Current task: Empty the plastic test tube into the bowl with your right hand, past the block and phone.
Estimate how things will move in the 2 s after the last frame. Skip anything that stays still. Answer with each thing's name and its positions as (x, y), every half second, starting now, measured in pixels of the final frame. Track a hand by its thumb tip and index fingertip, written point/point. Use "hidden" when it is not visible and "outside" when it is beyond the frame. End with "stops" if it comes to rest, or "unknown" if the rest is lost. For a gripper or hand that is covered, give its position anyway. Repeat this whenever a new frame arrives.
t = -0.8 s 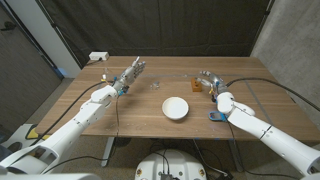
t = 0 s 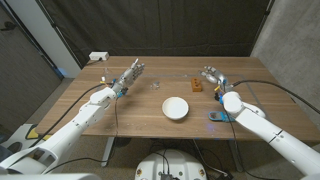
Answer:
right robot hand: (202, 73)/(205, 67) (204, 66)/(209, 62) (207, 62)/(208, 61) (209, 58)/(207, 60) (211, 55)/(206, 58)

